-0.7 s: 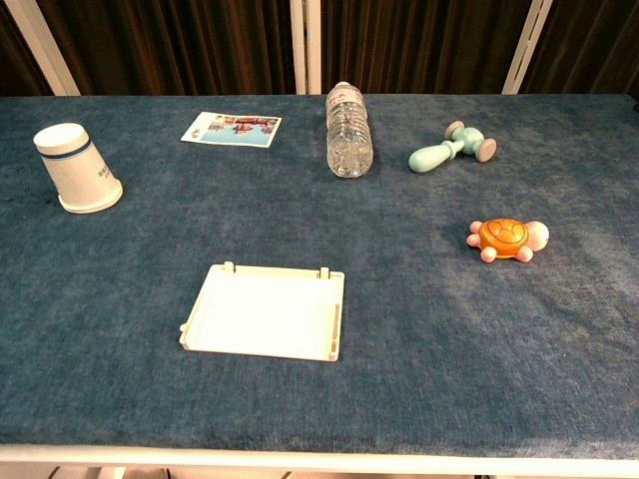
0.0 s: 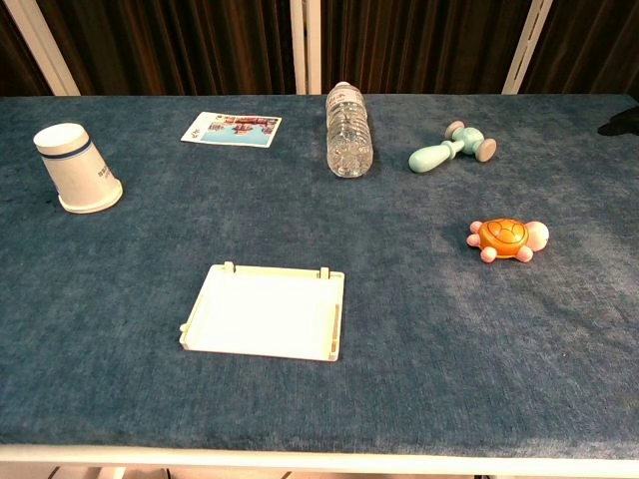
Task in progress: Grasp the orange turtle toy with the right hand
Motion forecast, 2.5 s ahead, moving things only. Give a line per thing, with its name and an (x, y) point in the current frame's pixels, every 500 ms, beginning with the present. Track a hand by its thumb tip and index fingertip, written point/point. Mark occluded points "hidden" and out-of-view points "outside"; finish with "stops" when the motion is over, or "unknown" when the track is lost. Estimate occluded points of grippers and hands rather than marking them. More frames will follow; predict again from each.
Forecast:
right robot hand: (637, 226)/(599, 131) (564, 251)/(497, 157) (521, 254)/(477, 194) (501, 250)/(482, 225) (504, 254)/(484, 228) (517, 254)/(481, 212)

